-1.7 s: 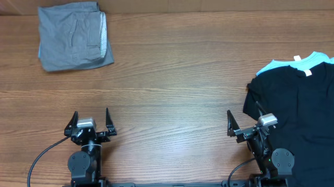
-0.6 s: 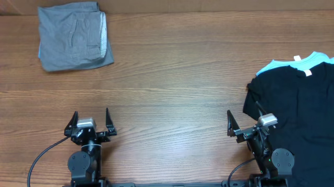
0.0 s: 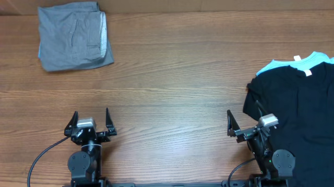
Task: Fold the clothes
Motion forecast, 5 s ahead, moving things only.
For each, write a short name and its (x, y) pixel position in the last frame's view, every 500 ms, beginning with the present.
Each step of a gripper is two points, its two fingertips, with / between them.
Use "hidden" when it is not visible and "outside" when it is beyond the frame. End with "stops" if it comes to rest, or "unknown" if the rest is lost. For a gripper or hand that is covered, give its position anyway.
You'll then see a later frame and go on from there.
black t-shirt: (302, 123) (302, 123) (302, 123) (302, 123) (302, 123) (302, 123) (302, 123) (302, 123) (302, 123) (302, 121) (288, 115)
robot's right gripper: (227, 111)/(254, 102) (214, 129)/(231, 109) (222, 122)/(241, 103) (245, 80)/(272, 84) (234, 86)/(259, 91) (234, 94)/(258, 99) (234, 100)/(257, 108) (234, 106)/(252, 112) (239, 108)/(248, 110) (245, 108)/(245, 108) (265, 75)/(265, 75)

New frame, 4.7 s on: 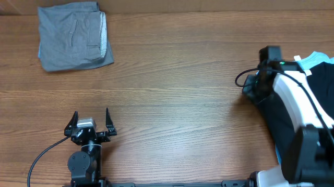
black t-shirt: (302, 121) (279, 111) (256, 101) (219, 87) (190, 92) stops
robot's left gripper: (77, 113)/(105, 108) (77, 113)/(105, 108) (77, 113)/(105, 108) (77, 113)/(105, 108) (77, 113)/(105, 108) (77, 113)/(105, 108) (75, 113)/(103, 108) (95, 108)/(118, 108) (106, 87)/(129, 96) (159, 61)/(178, 73) (182, 69)/(203, 78)
robot's right gripper: (250, 94)/(251, 94) (275, 62)/(275, 62) (269, 24)/(269, 25) (144, 47)/(144, 47) (134, 64)/(159, 62) (205, 45)/(232, 52) (210, 49)/(238, 56) (221, 45)/(249, 53) (272, 45)/(296, 63) stops

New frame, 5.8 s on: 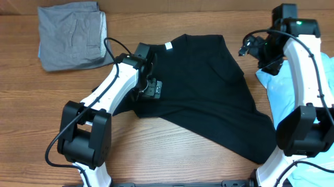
black t-shirt: (190, 92) (187, 93) (182, 94) (164, 99) (157, 100) (157, 100) (157, 100) (157, 100) (157, 100) (156, 100) (151, 103)
robot's left gripper: (132, 94)/(155, 95) (133, 105)/(151, 106) (126, 112)/(126, 112) (93, 122)/(109, 117) (86, 105)/(111, 95) (87, 107)/(112, 96) (87, 107)/(112, 96) (87, 107)/(112, 96) (87, 106)/(112, 96) (93, 102)/(116, 92) (112, 90)/(132, 81)
robot's right gripper: (239, 57)/(261, 70) (232, 60)/(253, 73) (216, 66)/(237, 77) (189, 74)/(211, 82) (180, 81)/(202, 86) (182, 87)/(201, 90) (184, 87)/(199, 90) (189, 91)/(197, 93) (190, 88)/(198, 89) (191, 87)/(191, 87) (162, 79)/(162, 79)

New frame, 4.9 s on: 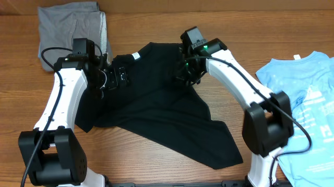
black t-shirt: (155, 101) (144, 106) (144, 106) (145, 105) (146, 105) (146, 104) (147, 102) (148, 100) stops
robot's left gripper: (109, 91)/(130, 82) (124, 89)/(142, 80) (137, 87)/(150, 77) (136, 85)/(146, 75) (149, 79)/(157, 72) (160, 76)/(168, 66) (160, 71)/(168, 61) (159, 67)/(168, 59) (168, 70)/(177, 70) (170, 70)/(183, 73) (173, 68)/(177, 69)
robot's right gripper: (172, 80)/(172, 80) (151, 78)/(151, 78) (149, 71)/(149, 71) (155, 58)/(155, 58) (151, 55)/(151, 55) (148, 50)/(148, 50) (160, 59)/(160, 59) (166, 61)/(166, 61) (167, 54)/(168, 54) (167, 55)/(167, 55) (167, 58)/(168, 58)

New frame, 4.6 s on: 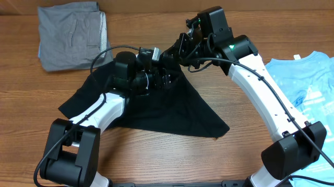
black t-shirt: (148, 99) (148, 99) (146, 100) (143, 100) stops
robot's left gripper: (170, 69)/(181, 72) (174, 69)/(174, 69) (161, 69)/(161, 69) (116, 77)/(116, 77) (98, 86)/(99, 86) (95, 90)/(96, 89) stops
robot's right gripper: (166, 55)/(167, 56) (167, 58)/(168, 58) (171, 58)/(186, 67) (200, 82)/(225, 93) (207, 102)/(232, 112) (210, 120)/(231, 130) (210, 130)/(227, 138) (209, 131)/(222, 138) (210, 134)/(221, 140) (206, 134)/(219, 141) (207, 134)/(217, 139)

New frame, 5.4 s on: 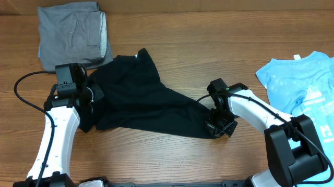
black t-shirt: (140, 99) (141, 99) (140, 96) (140, 96) (140, 96) (140, 95) (141, 95) (159, 97) (170, 101) (172, 108) (179, 25)
robot's left gripper: (94, 92)/(97, 90) (90, 81)/(90, 81) (80, 81)/(101, 73) (100, 90)/(120, 84) (106, 93)/(124, 89) (117, 95)/(118, 95) (116, 87)/(117, 87) (99, 72)/(100, 72) (64, 113)/(64, 113) (73, 32)/(73, 31) outside
robot's right gripper: (213, 136)/(214, 136) (222, 116)/(222, 116) (227, 95)/(227, 95) (227, 96)/(227, 96) (227, 96)/(227, 96) (227, 96)/(227, 96) (230, 93)/(230, 93) (252, 82)/(252, 82) (304, 89)/(304, 89) (279, 37)/(279, 37) outside

